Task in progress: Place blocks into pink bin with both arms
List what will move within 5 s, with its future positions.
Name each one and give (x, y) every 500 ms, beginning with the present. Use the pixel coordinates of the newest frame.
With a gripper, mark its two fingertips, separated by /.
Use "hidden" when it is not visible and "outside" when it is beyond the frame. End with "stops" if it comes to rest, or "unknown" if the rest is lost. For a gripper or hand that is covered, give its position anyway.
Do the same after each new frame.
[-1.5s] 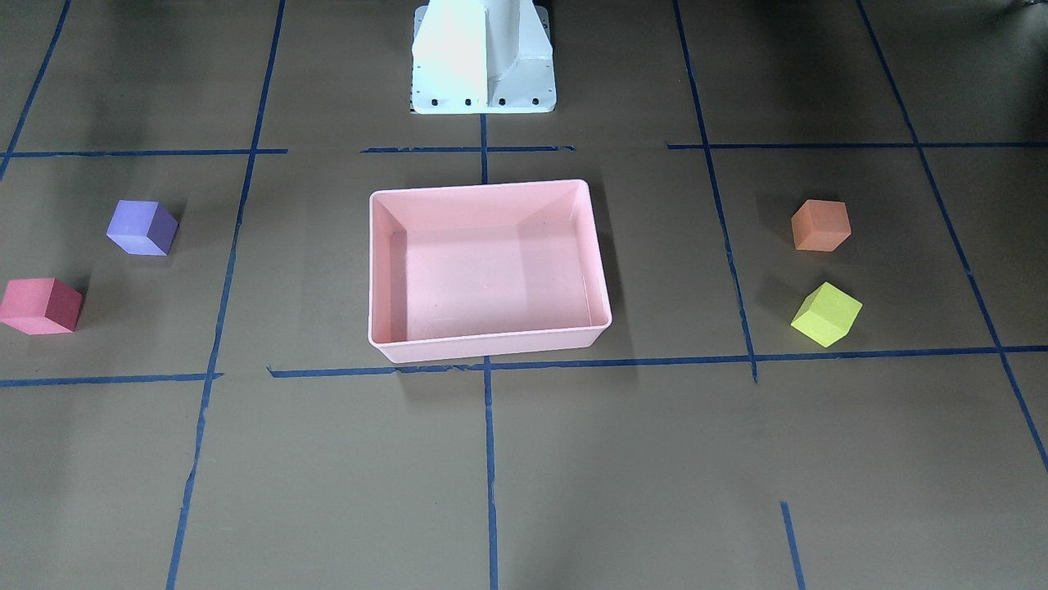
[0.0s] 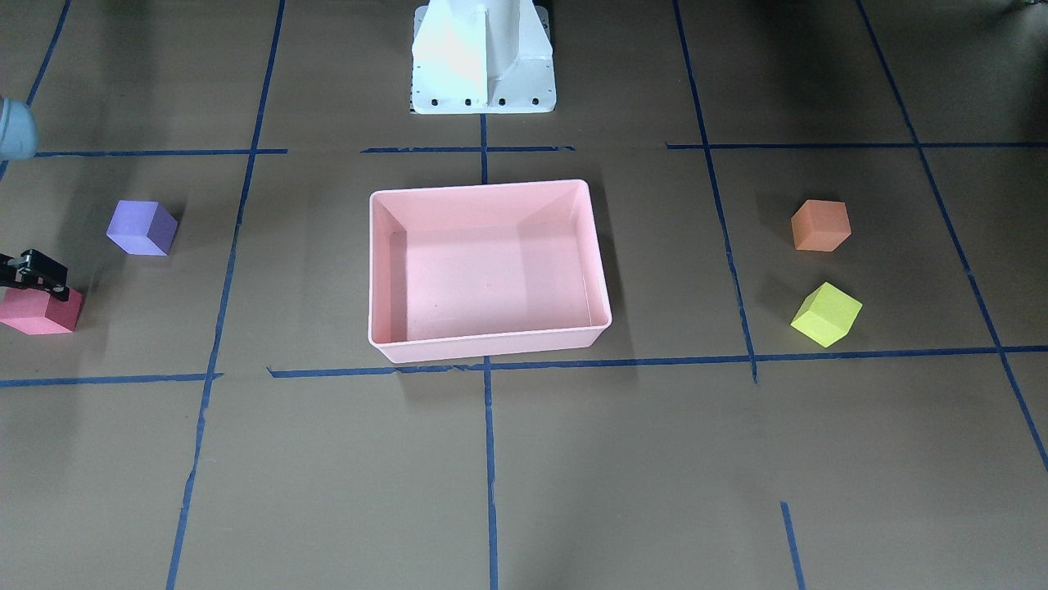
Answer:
red block: (41, 306) (46, 311) (112, 314) (222, 306) (356, 274) (461, 248) (455, 245) (450, 242) stops
yellow block: (827, 313) (827, 313) (827, 313) (827, 313) (827, 313) (827, 313) (827, 313) (827, 313) (827, 313) (815, 310) (787, 304)
robot's left gripper: outside outside outside outside outside outside/(1025, 188) (991, 276)/(926, 245) (911, 328)/(851, 300) (865, 329)/(810, 303) (846, 324)/(799, 301) (823, 326)/(791, 310)
robot's right gripper: (65, 297)/(1, 306) (77, 300)/(18, 310) (113, 315)/(69, 322) (268, 298)/(224, 301) (431, 248)/(388, 247) (488, 214)/(430, 212) (453, 226)/(388, 227) (367, 240)/(300, 246) (304, 241)/(235, 250) (272, 247)/(200, 257) (202, 254)/(126, 269)

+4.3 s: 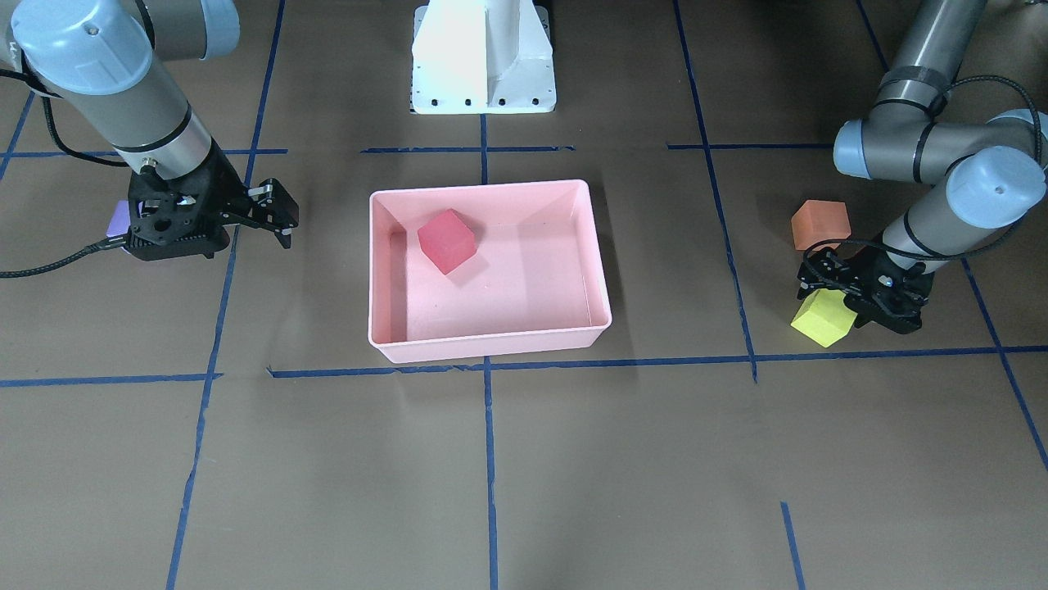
purple block: (142, 228) (142, 228) (142, 228) (142, 228) (142, 228) (142, 228) (142, 228) (146, 227) (154, 227) (197, 229) (280, 234)
yellow block: (827, 313) (799, 307) (772, 301) (722, 290) (609, 265) (554, 254) (546, 253) stops
robot's left gripper: (854, 325)/(801, 300) (836, 323)/(798, 304) (806, 328)/(772, 313) (734, 280)/(693, 270) (609, 221)/(564, 216) (598, 209)/(534, 203) (598, 208)/(533, 202) (599, 208)/(534, 202) (599, 207)/(535, 200) (614, 205)/(550, 193) (688, 215)/(627, 191)
robot's right gripper: (285, 243)/(215, 252) (243, 252)/(170, 264) (134, 254)/(56, 273) (42, 222)/outside (28, 211)/outside (106, 226)/(39, 236) (154, 224)/(92, 226) (163, 220)/(103, 222) (168, 223)/(127, 225) (209, 223)/(170, 228) (288, 224)/(246, 227)

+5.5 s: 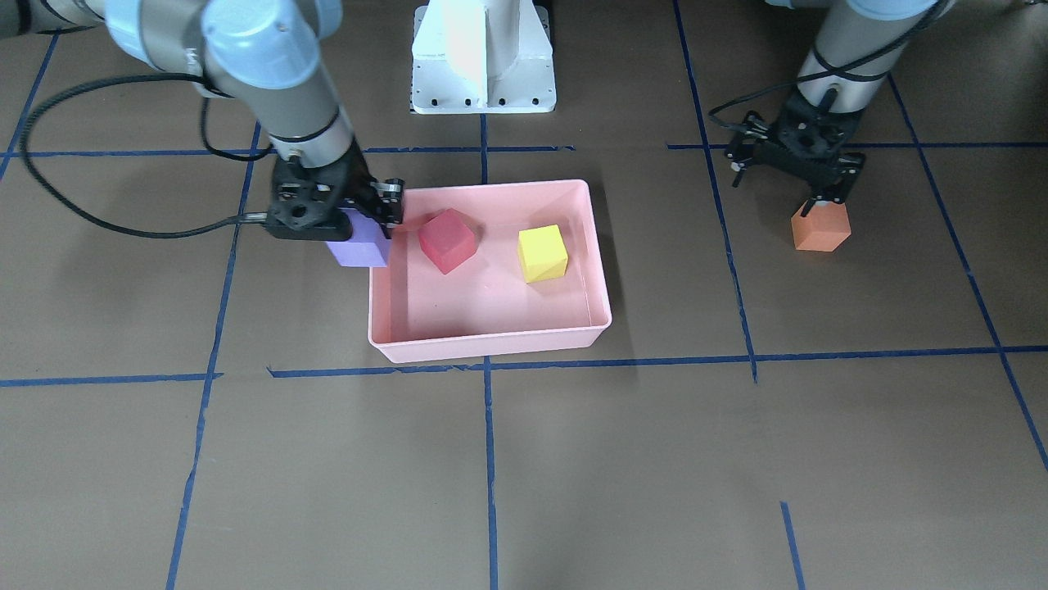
purple block: (359, 239) (435, 249) (441, 272) (445, 295) (447, 305) stops
orange block: (820, 225) (820, 225) (820, 225) (820, 225) (821, 226) (816, 229) (778, 235) (692, 241) (607, 246) (530, 254) (527, 286)
robot's left gripper: (796, 218)/(733, 192) (858, 203)/(796, 186) (872, 215)/(815, 210) (862, 227)/(808, 222) (848, 232)/(796, 226) (830, 237)/(795, 233) (795, 244)/(760, 238) (712, 237)/(670, 232) (605, 226)/(561, 225) (565, 227)/(505, 230) (626, 218)/(560, 212)
robot's right gripper: (385, 232)/(342, 231) (461, 242)/(416, 237) (474, 239)/(411, 232) (461, 236)/(398, 230) (451, 238)/(389, 231) (451, 237)/(389, 230) (425, 230)/(361, 227) (341, 237)/(272, 242) (211, 240)/(136, 254) (136, 228)/(58, 245) (55, 216)/outside

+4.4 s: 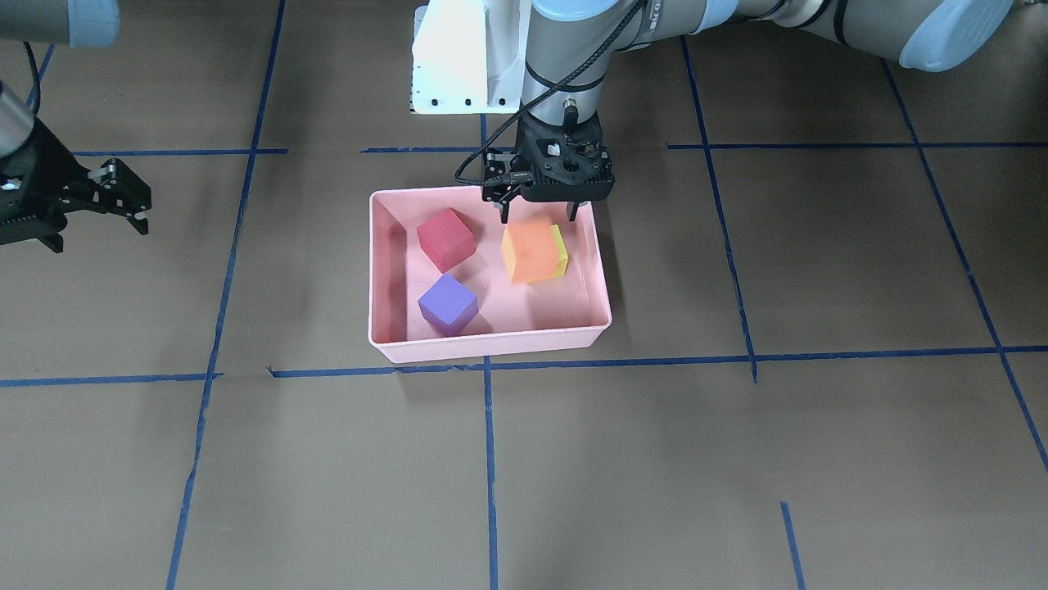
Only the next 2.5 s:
orange block: (530, 251) (527, 283) (524, 315) stops
robot's left gripper: (561, 228)/(507, 231) (614, 219)/(548, 215) (755, 222)/(687, 206) (991, 220)/(916, 201) outside outside
robot's right gripper: (142, 229)/(64, 246) (67, 218)/outside outside outside outside outside

